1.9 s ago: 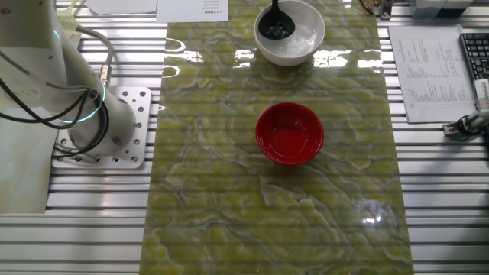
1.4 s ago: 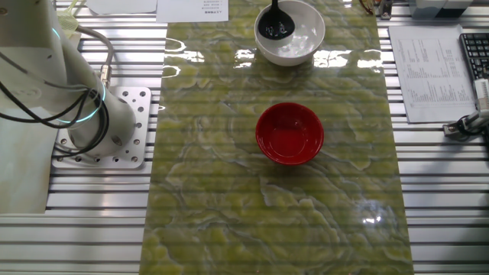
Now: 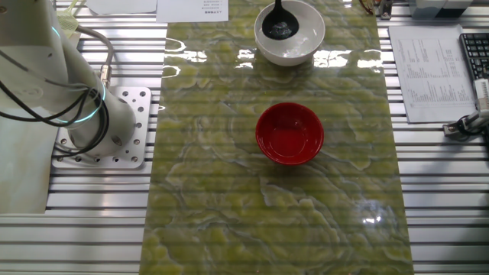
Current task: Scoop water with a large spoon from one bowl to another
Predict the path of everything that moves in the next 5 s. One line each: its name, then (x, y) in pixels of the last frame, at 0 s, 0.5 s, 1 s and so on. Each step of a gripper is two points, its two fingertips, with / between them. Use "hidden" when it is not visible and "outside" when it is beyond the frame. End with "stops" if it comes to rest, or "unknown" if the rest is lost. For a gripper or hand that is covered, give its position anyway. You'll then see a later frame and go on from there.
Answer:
black ladle: (280, 18) (283, 18) (285, 18) (286, 17) (287, 17) (287, 18) (287, 19) (288, 21) (289, 23) (290, 25) (293, 27)

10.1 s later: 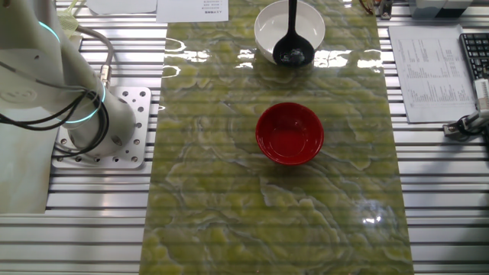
black ladle: (293, 37) (294, 42) (295, 46) (297, 50) (298, 55) (299, 60) (299, 65) (300, 71) (300, 74) (300, 76) (300, 80)
gripper: outside outside outside outside outside outside outside (288, 4)/(297, 1) (288, 9)/(297, 7) (286, 12)/(296, 9) (287, 16)/(296, 13)

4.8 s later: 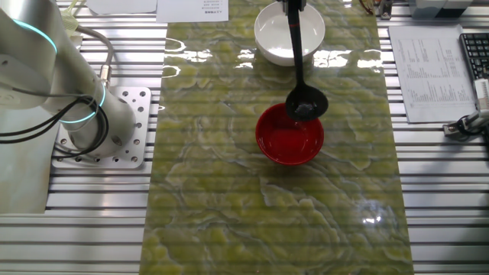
black ladle: (300, 77) (300, 83) (301, 85) (299, 88) (299, 88) (299, 91) (298, 92) (297, 92) (292, 95) stops
gripper: (287, 14)/(297, 11) (284, 21)/(294, 19) (284, 27)/(293, 23) (284, 28)/(293, 24) (284, 32)/(292, 29) (280, 35)/(289, 32) (281, 36)/(289, 32) (278, 38)/(287, 34) (274, 43)/(282, 39) stops

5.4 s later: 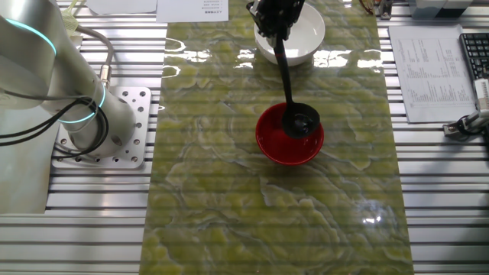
black ladle: (290, 93) (287, 94) (284, 96) (281, 96) (279, 96) (279, 95) (280, 94) (281, 94) (284, 94) stops

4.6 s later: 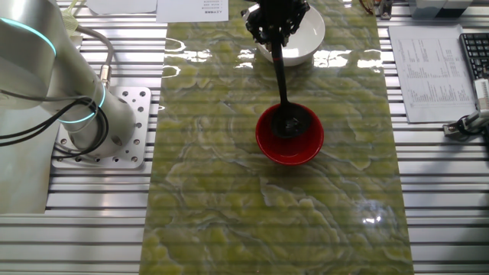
gripper: (271, 47)/(280, 44) (272, 46)/(281, 43) (273, 46)/(282, 42) (272, 49)/(281, 45) (273, 51)/(281, 47) (270, 52)/(278, 48) (268, 54)/(276, 49) (269, 54)/(276, 49) (268, 55)/(275, 50) (266, 55)/(272, 50) (264, 50)/(272, 46)

